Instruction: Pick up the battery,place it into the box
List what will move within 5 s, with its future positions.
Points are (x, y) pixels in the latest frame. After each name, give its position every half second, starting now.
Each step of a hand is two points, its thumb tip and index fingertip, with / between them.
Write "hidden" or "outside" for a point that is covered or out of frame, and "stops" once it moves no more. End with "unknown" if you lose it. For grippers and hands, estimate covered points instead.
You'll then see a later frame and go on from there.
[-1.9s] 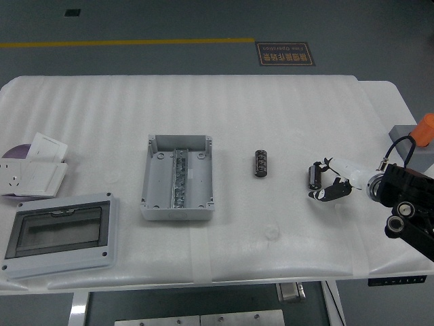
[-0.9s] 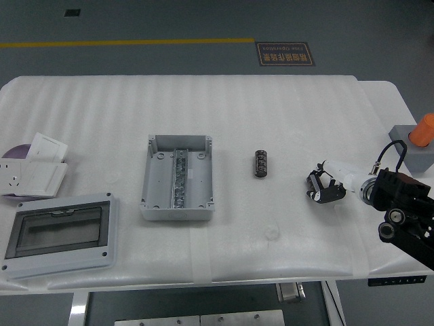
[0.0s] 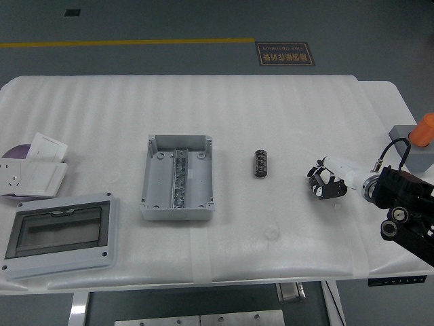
black cylindrical battery: (317, 186) (317, 187) (317, 187) (317, 187) (317, 187) (317, 187) (314, 178) (293, 151) (229, 135) (195, 155) (194, 179)
white five-fingered robot hand: (312, 186)/(309, 175) (304, 188)/(311, 162) (306, 192)/(310, 161) (312, 203)/(308, 158) (318, 203)/(308, 163) (321, 200)/(308, 168) (319, 190)/(306, 166) (296, 164)/(287, 137) (231, 149)/(224, 118) (196, 169)/(190, 137) (194, 182)/(196, 145)

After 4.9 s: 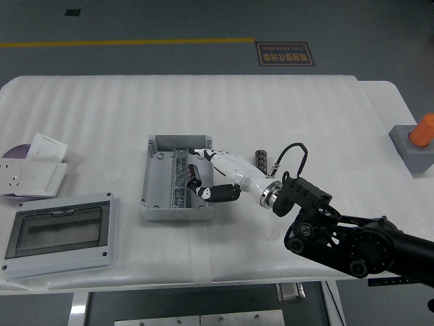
black cylindrical battery: (193, 177) (195, 191) stops
white five-fingered robot hand: (189, 185)/(189, 150) (215, 166)/(222, 126) (238, 172)/(244, 133) (255, 177)/(261, 140) (256, 177)/(257, 144) (258, 175)/(255, 147) (259, 176)/(254, 149) (259, 172)/(253, 147) (260, 168)/(254, 147) (258, 168)/(252, 139) (256, 174)/(254, 139)

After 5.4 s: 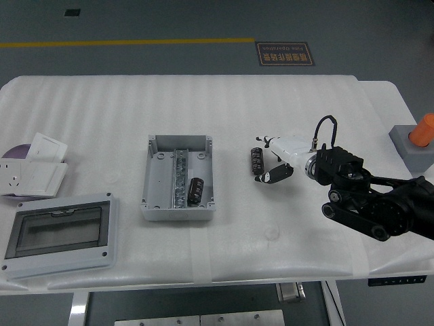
black cylindrical battery: (257, 161) (256, 161) (257, 165) (256, 163) (241, 154) (208, 147) (182, 164) (154, 183) stops
white five-fingered robot hand: (255, 179)/(256, 139) (251, 176)/(252, 139) (256, 177)/(255, 150) (255, 176)/(255, 149) (241, 168)/(239, 139) (209, 163)/(204, 130) (189, 178)/(188, 141) (201, 171)/(206, 126) (258, 141)/(276, 100) (313, 115)/(340, 81) (345, 98)/(375, 73)

